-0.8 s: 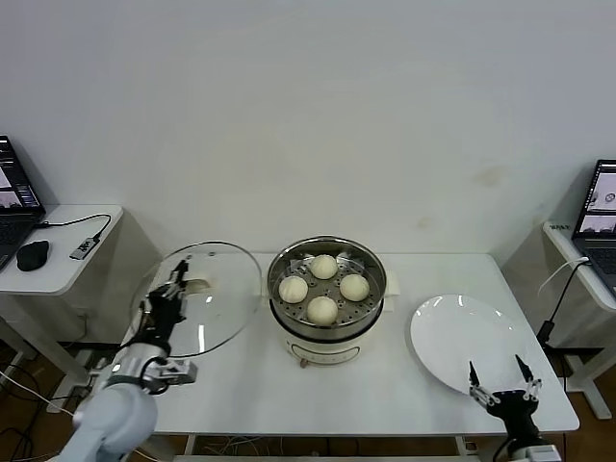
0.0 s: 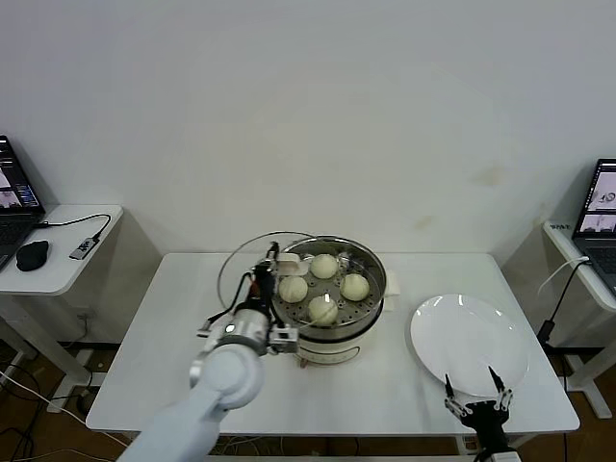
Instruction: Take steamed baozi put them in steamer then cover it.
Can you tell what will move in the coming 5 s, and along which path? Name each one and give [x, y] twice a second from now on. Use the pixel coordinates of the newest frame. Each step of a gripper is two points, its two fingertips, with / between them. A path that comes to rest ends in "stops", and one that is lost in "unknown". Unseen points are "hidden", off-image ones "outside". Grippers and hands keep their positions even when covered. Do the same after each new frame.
glass lid with cream handle: [279, 279] [319, 277] [326, 281] stops
robot's left gripper: [270, 247]/[270, 250] [315, 243]/[315, 245] [328, 247]/[328, 250] [328, 248]/[328, 251] [327, 247]/[327, 250] [328, 248]/[328, 251] [324, 244]/[325, 258] [301, 249]/[313, 278] [219, 296]/[261, 314] [180, 364]/[224, 364] [177, 396]/[219, 394]
robot's right gripper: [495, 371]/[453, 376] [492, 374]/[450, 380] [490, 373]/[449, 379] [489, 374]/[448, 380] [487, 374]/[446, 380] [485, 375]/[445, 381] [483, 376]/[443, 383] [480, 376]/[440, 384] [471, 373]/[431, 381] [456, 376]/[417, 387] [445, 385]/[406, 397]

